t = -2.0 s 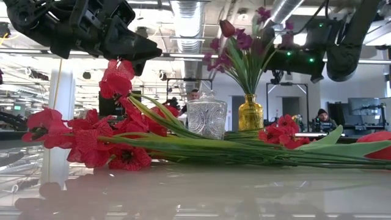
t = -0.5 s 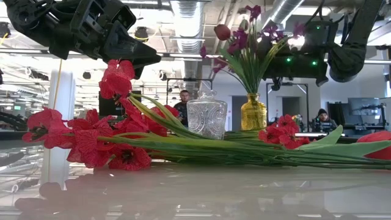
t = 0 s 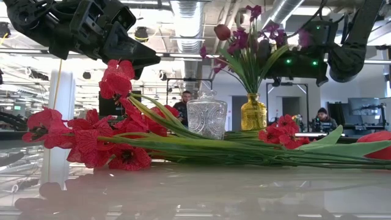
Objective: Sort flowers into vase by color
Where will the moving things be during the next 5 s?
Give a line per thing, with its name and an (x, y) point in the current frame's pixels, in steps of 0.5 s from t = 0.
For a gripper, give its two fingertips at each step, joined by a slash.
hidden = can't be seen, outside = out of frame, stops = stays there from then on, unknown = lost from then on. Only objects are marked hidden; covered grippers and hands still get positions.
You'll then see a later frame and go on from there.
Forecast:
yellow glass vase: (254, 119) (254, 119) (254, 119) (254, 119) (254, 119) (254, 119) (254, 119) (254, 119) (254, 119) (258, 119) (266, 118)
purple flower bunch: (253, 59) (254, 60) (254, 61) (251, 60) (248, 59) (246, 59) (245, 59) (244, 58) (245, 58) (252, 58) (260, 56)
dark pink tulip: (237, 71) (237, 71) (237, 71) (237, 71) (237, 71) (237, 71) (237, 71) (237, 71) (237, 71) (242, 73) (251, 72)
robot's left gripper: (159, 59)/(155, 55) (159, 59)/(156, 55) (160, 60)/(157, 56) (160, 62)/(157, 58) (160, 65)/(157, 62) (166, 55)/(164, 51) (165, 59)/(163, 55) (196, 69)/(196, 67) (230, 98)/(232, 95) (245, 106)/(253, 102) (252, 98)/(261, 94)
robot's right gripper: (242, 65)/(242, 66) (245, 62)/(245, 62) (249, 66)/(249, 66) (262, 40)/(262, 41) (292, 39)/(292, 39) (267, 45)/(267, 45) (256, 57)/(256, 57) (249, 51)/(249, 51) (249, 52)/(249, 52) (251, 57)/(251, 57) (253, 63)/(253, 63)

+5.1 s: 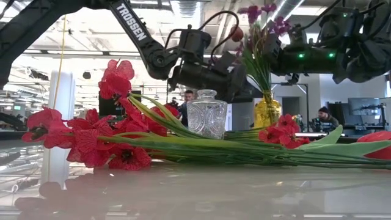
yellow glass vase: (268, 118) (269, 117) (270, 117) (270, 117) (270, 117) (269, 116) (267, 114) (263, 105) (255, 98) (245, 93) (247, 101)
purple flower bunch: (261, 56) (263, 55) (264, 54) (264, 54) (264, 54) (263, 54) (261, 54) (256, 43) (251, 38) (245, 37) (248, 47)
dark pink tulip: (252, 71) (252, 69) (253, 68) (253, 68) (253, 68) (253, 69) (252, 70) (248, 60) (243, 55) (237, 53) (238, 62)
robot's left gripper: (252, 97)/(262, 93) (255, 99)/(263, 95) (258, 89)/(264, 83) (261, 89)/(271, 85) (264, 95)/(279, 90) (270, 96)/(282, 93) (270, 94)/(273, 91) (270, 83)/(273, 80) (262, 71)/(265, 69) (254, 72)/(257, 70) (245, 81)/(249, 80)
robot's right gripper: (253, 63)/(253, 63) (252, 61)/(252, 61) (253, 62)/(253, 62) (253, 62)/(253, 62) (253, 62)/(253, 62) (253, 62)/(253, 62) (260, 70)/(260, 70) (259, 67)/(259, 67) (258, 66)/(260, 67) (257, 57)/(265, 62) (268, 60)/(276, 65)

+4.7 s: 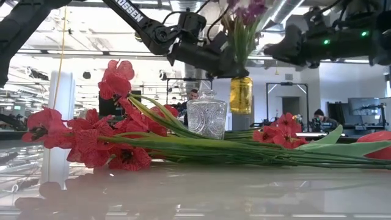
yellow glass vase: (241, 91) (251, 108) (250, 118) stops
purple flower bunch: (243, 37) (252, 54) (249, 63) (248, 65) stops
dark pink tulip: (234, 52) (241, 68) (239, 79) stops
red flower bunch: (251, 134) (251, 134) (251, 134) (251, 134) (251, 134) (251, 134) (249, 126) (239, 86) (229, 46) (221, 23) (217, 28)
robot's left gripper: (245, 73)/(248, 72) (253, 89)/(256, 87) (252, 96)/(256, 95) (247, 106)/(257, 105) (224, 89)/(229, 90) (188, 98)/(179, 92) (199, 113)/(191, 114) (187, 139)/(179, 142) (178, 120)/(178, 120) outside (198, 6)/(198, 6)
robot's right gripper: (263, 52)/(272, 57) (268, 60)/(275, 66) (267, 58)/(275, 65) (267, 60)/(275, 67) (267, 65)/(274, 72) (272, 58)/(273, 70) (278, 54)/(276, 68) (280, 52)/(278, 68) (278, 54)/(278, 69) stops

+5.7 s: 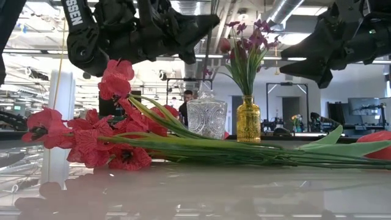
red flower bunch: (211, 34) (217, 40) (223, 44) (236, 49) (238, 52) stops
red flower bunch: (171, 136) (171, 136) (171, 136) (171, 136) (171, 136) (171, 136) (172, 136) (173, 136) (76, 42) (138, 31) (170, 40)
robot's left gripper: (216, 15)/(216, 15) (223, 30)/(223, 30) (224, 48)/(224, 47) (214, 70)/(211, 61) (189, 80)/(182, 70) (170, 75)/(161, 68) (167, 94)/(150, 89) (142, 96)/(132, 96) (128, 76)/(115, 72) (128, 76)/(115, 72) (125, 83)/(112, 79)
robot's right gripper: (281, 54)/(279, 69) (281, 53)/(280, 69) (282, 52)/(280, 68) (282, 52)/(280, 68) (284, 34)/(278, 53) (315, 13)/(284, 49) (358, 140)/(321, 153) (332, 172)/(314, 171) (286, 53)/(285, 56) outside outside

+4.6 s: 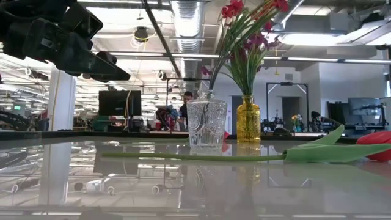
red flower bunch: (160, 34) (172, 41) (185, 49) (196, 55) (198, 55) (189, 51) stops
red tulip with green leaves: (281, 152) (281, 152) (281, 152) (281, 152) (281, 152) (281, 152) (281, 152) (281, 152) (281, 152) (307, 151) (335, 102)
robot's left gripper: (128, 76)/(115, 71) (125, 83)/(112, 79) (124, 86)/(110, 82) (124, 86)/(110, 82) (124, 86)/(110, 83) (122, 88)/(109, 85) (122, 89)/(109, 85) (126, 113)/(115, 113) (127, 98)/(102, 93) (120, 81)/(86, 74) (121, 67)/(87, 56)
robot's right gripper: outside (158, 4)/(158, 4) (167, 18)/(167, 18) (179, 22)/(180, 22) (188, 19)/(190, 19) (195, 16)/(207, 19) outside (247, 35)/(257, 77) (257, 98)/(261, 121) (294, 193)/(284, 184) (293, 103)/(292, 103)

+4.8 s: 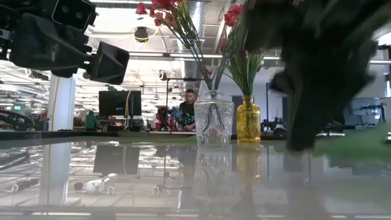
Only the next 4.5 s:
red tulip with green leaves: (345, 150) (291, 70) (207, 72) (176, 137) (171, 125) (167, 119) (163, 96) (151, 59) (103, 37) (85, 30)
robot's left gripper: (120, 70)/(85, 61) (122, 80)/(91, 72) (112, 87)/(93, 55) (129, 127)/(122, 98) (149, 150)/(139, 119) (134, 141)/(133, 138) (139, 128)/(139, 127) (169, 54)/(169, 54) outside outside
robot's right gripper: (294, 153)/(294, 153) (256, 55)/(255, 55) (225, 85)/(224, 85) (190, 130)/(189, 129) (182, 118)/(182, 118) (176, 116)/(173, 111) (186, 118)/(174, 92) (228, 33)/(229, 42) (155, 4)/(179, 18) outside

